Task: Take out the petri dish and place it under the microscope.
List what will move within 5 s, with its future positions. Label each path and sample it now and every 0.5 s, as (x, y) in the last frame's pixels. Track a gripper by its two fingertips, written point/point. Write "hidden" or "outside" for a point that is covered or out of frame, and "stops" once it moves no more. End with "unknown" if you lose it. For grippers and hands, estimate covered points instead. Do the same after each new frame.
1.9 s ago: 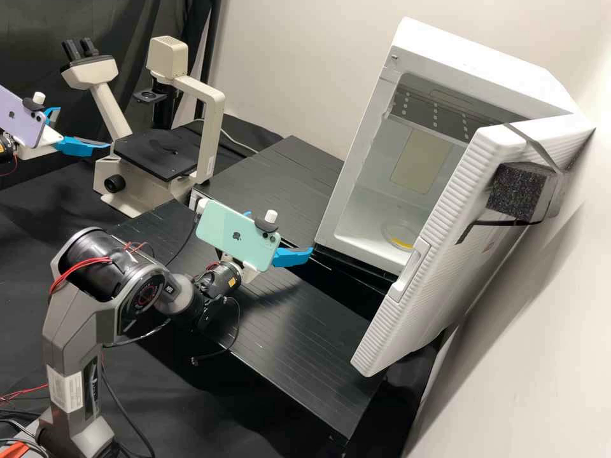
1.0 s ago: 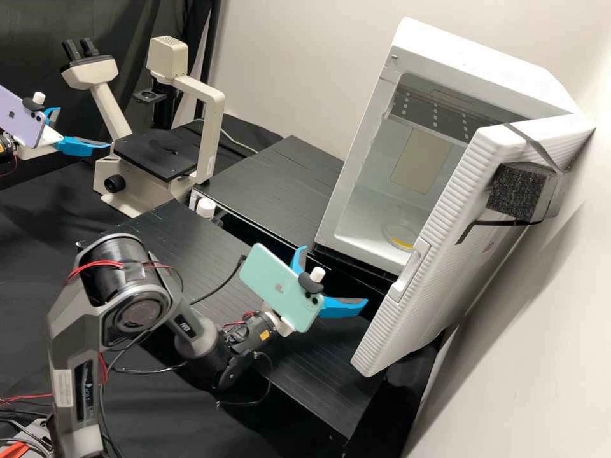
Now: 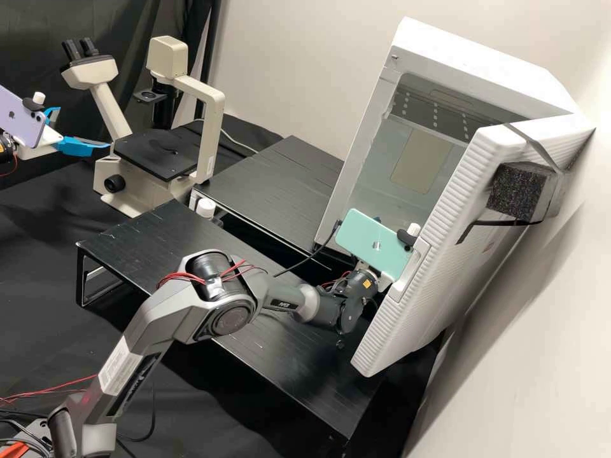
robot's right gripper: (440, 263)/(376, 220) (450, 249)/(385, 214) (441, 254)/(378, 219) (440, 255)/(379, 218) (443, 254)/(383, 215) (441, 248)/(380, 211) (436, 247)/(376, 210) (431, 248)/(372, 212) (422, 242)/(382, 217) stops

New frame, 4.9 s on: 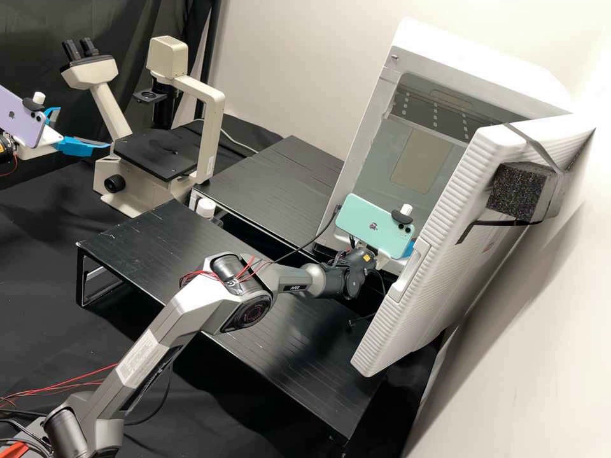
clear petri dish: hidden hidden hidden (362, 242) (286, 215) (212, 179) (179, 161) (173, 152) hidden hidden hidden
robot's right gripper: (422, 242)/(381, 217) (421, 242)/(381, 217) (417, 245)/(375, 218) (400, 255)/(356, 223) (322, 236)/(273, 206) (239, 182)/(182, 164) (207, 164)/(153, 152) (200, 150)/(150, 141) (195, 143)/(148, 135) (185, 142)/(140, 135) (192, 144)/(149, 135)

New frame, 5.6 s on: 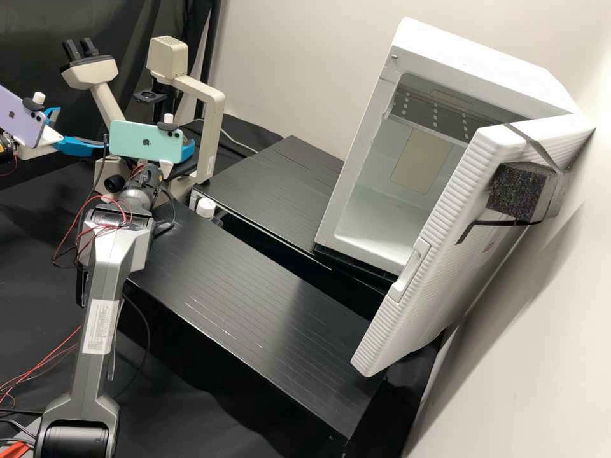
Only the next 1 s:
robot's right gripper: (189, 147)/(145, 138) (200, 153)/(138, 142) (206, 157)/(142, 144)

